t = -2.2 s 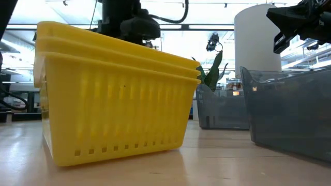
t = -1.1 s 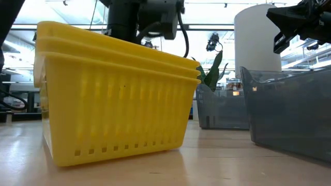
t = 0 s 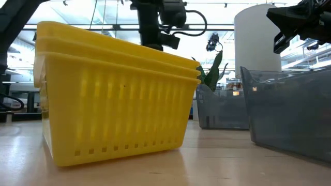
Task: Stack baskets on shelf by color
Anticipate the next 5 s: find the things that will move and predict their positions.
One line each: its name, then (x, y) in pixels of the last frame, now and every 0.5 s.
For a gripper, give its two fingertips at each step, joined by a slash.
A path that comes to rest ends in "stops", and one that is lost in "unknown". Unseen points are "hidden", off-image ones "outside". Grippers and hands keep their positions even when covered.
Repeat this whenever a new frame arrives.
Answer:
stack of yellow baskets: (113, 95) (113, 95) (113, 95) (113, 95) (113, 95) (113, 95) (113, 95) (113, 95) (107, 98) (98, 100) (99, 93)
robot's left gripper: (156, 74)/(156, 74) (158, 79)/(158, 79) (157, 84)/(157, 85) (158, 70)/(158, 73) (154, 63)/(157, 57) (126, 54)/(129, 53) (102, 70)/(102, 71) (108, 73)/(113, 69) (100, 103)/(105, 99) (106, 91)/(106, 91) (116, 73)/(115, 73)

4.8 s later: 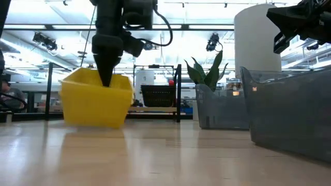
stack of yellow baskets: (96, 99) (103, 85) (114, 87) (120, 91) (121, 94) (121, 94) (121, 94) (122, 94) (123, 94) stops
robot's left gripper: (110, 82)/(110, 82) (119, 71)/(118, 71) (124, 72)/(124, 72) (130, 78)/(129, 78) (132, 73)/(132, 76) (128, 72)/(128, 71) (132, 72)/(133, 72) (128, 85)/(128, 87) (129, 86)/(129, 87) (131, 86)/(131, 86) (136, 84)/(134, 86)

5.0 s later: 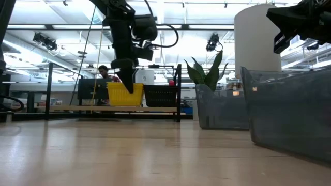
robot's left gripper: (136, 84)/(134, 86) (140, 73)/(138, 79) (186, 40)/(187, 37) (171, 25)/(169, 23) (138, 26)/(136, 23) (103, 35)/(98, 30) (91, 33)/(88, 29) (88, 38)/(87, 37) stops
robot's right gripper: (268, 11)/(267, 13) (268, 11)/(267, 13) (268, 11)/(267, 13) (268, 11)/(267, 13) (269, 7)/(268, 9) (266, 6)/(265, 8) (243, 35)/(243, 37) (227, 40)/(227, 41) (228, 48)/(228, 48) (243, 51)/(240, 55) (262, 86)/(249, 87)

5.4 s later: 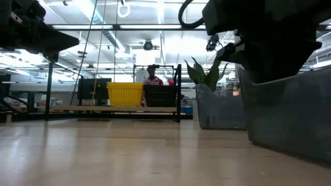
translucent gray bin: (300, 114) (280, 83) (260, 53) (252, 43) (261, 64) (270, 84) (272, 97) (272, 100) stops
translucent gray bin: (257, 109) (257, 109) (257, 109) (259, 109) (265, 109) (270, 109) stops
robot's right gripper: (263, 103)/(254, 103) (221, 53)/(220, 53) (198, 0)/(198, 0) (201, 21)/(201, 21) (210, 51)/(210, 51) (208, 72)/(205, 72) (214, 77)/(207, 77) (229, 58)/(216, 58) (292, 49)/(276, 54) outside outside

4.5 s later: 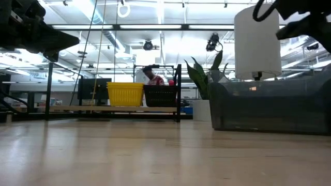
translucent gray bin: (272, 100) (269, 100) (254, 100) (254, 100) (254, 100) (255, 100) (255, 100) (257, 100) (266, 100) (252, 100) (200, 100)
translucent gray bin: (273, 110) (270, 110) (255, 110) (255, 110) (255, 110) (255, 110) (255, 110) (258, 110) (266, 110) (252, 110) (200, 109)
translucent gray bin: hidden hidden hidden hidden (317, 35) (265, 26) (243, 45) (261, 56) (266, 77) (251, 84) (200, 85)
robot's right gripper: outside outside outside outside (306, 17)/(305, 17) (216, 11)/(216, 11) (203, 31)/(203, 31) (205, 52)/(205, 52) (203, 63)/(202, 63) (197, 75)/(186, 73) (141, 65)/(135, 60)

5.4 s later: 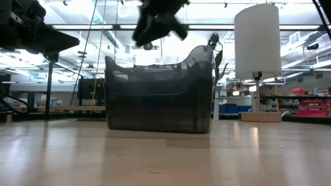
translucent gray bin: (159, 100) (159, 100) (159, 100) (159, 100) (159, 100) (159, 100) (160, 100) (161, 100) (122, 95) (74, 89) (46, 85)
translucent gray bin: (159, 109) (159, 109) (159, 109) (159, 109) (159, 109) (159, 109) (160, 109) (161, 109) (122, 106) (74, 102) (46, 100)
translucent gray bin: (159, 86) (159, 86) (159, 86) (159, 86) (159, 86) (159, 86) (160, 86) (161, 86) (123, 79) (75, 70) (47, 65)
robot's left gripper: (86, 39)/(85, 38) (86, 39)/(85, 38) (86, 31)/(85, 29) (96, 18)/(95, 14) (108, 37)/(108, 32) (111, 44)/(111, 38) (117, 56)/(120, 45) (130, 80)/(137, 73) (123, 93)/(126, 93) (109, 92)/(109, 92) (77, 86)/(76, 86)
robot's right gripper: (138, 42)/(135, 37) (185, 9)/(186, 12) (236, 1)/(235, 7) (262, 18)/(259, 25) (256, 37)/(256, 37) (260, 23)/(260, 24) (272, 12)/(271, 13) (272, 12)/(271, 13) (273, 9)/(272, 10) stops

